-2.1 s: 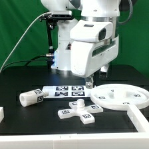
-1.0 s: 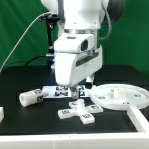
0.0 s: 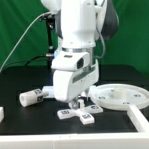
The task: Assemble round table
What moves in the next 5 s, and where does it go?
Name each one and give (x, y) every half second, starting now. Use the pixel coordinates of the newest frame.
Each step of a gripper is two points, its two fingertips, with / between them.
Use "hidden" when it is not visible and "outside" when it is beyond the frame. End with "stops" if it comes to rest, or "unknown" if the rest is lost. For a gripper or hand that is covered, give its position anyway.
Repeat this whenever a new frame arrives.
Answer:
white cross-shaped table base: (80, 112) (77, 105) (73, 91) (71, 84) (70, 88) (68, 95) stops
gripper: (76, 109)/(83, 103) (73, 98)/(76, 96) (73, 88)/(76, 86) (70, 79)/(73, 78) (67, 85)/(69, 83) (67, 91)/(70, 88) (66, 93)/(70, 88) (71, 82)/(83, 77) (80, 81)/(94, 77) (105, 83)/(119, 79) (110, 86)/(125, 81)

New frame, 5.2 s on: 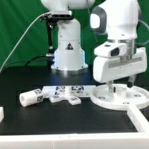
white round tabletop: (121, 97) (120, 97) (120, 97) (114, 89) (106, 86) (100, 92) (97, 99) (92, 109) (90, 116) (92, 121) (92, 122)
gripper: (114, 90)/(128, 85) (115, 98)/(129, 93) (118, 97)/(126, 94) (112, 83)/(120, 80) (107, 84)/(115, 80) (97, 96)/(104, 90) (92, 100)/(99, 94) (89, 110)/(95, 103) (88, 121)/(95, 114) (91, 123)/(99, 116) (90, 124)/(99, 116)

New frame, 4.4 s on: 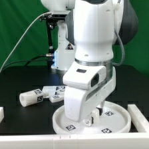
gripper: (90, 123)/(97, 116) (91, 123)/(99, 116) (88, 126)/(100, 114) (74, 110)/(90, 100) (65, 108)/(83, 99) (52, 100)/(74, 94) (40, 90)/(64, 89) (41, 88)/(63, 91) (29, 86)/(45, 91) (20, 83)/(36, 86) (15, 86)/(30, 90)

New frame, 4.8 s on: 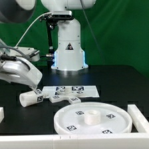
white cylindrical table leg: (33, 98) (33, 98) (33, 98) (33, 98) (33, 97) (42, 81) (51, 81) (63, 75) (83, 78) (88, 81) (86, 83)
gripper: (16, 85)/(32, 88) (15, 92)/(28, 96) (19, 94)/(32, 99) (24, 97)/(36, 102) (26, 98)/(34, 101) (37, 82)/(46, 84) (39, 84)/(50, 85) (54, 76)/(67, 76) (70, 77)/(86, 77) (81, 79)/(96, 78) (77, 79)/(94, 79)

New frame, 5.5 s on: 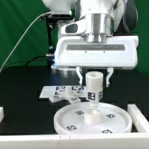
white cylindrical table leg: (94, 89) (93, 89) (94, 91) (94, 95) (95, 99) (94, 101) stops
gripper: (85, 86)/(102, 86) (85, 85)/(102, 86) (85, 86)/(102, 87) (86, 90)/(103, 91) (86, 95)/(103, 96) (87, 96)/(103, 97) (82, 91)/(107, 92) (84, 91)/(110, 92) (83, 92)/(108, 94) (88, 92)/(102, 94) (92, 92)/(99, 96)

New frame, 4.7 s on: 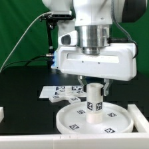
gripper: (89, 92)/(103, 94) (92, 92)/(96, 96) (90, 92)/(99, 97) (84, 92)/(105, 96) (82, 93)/(106, 94) (87, 93)/(101, 95) (92, 92)/(96, 97) (97, 92)/(96, 97) (93, 91)/(107, 97) (82, 94)/(108, 96) (85, 95)/(102, 97)

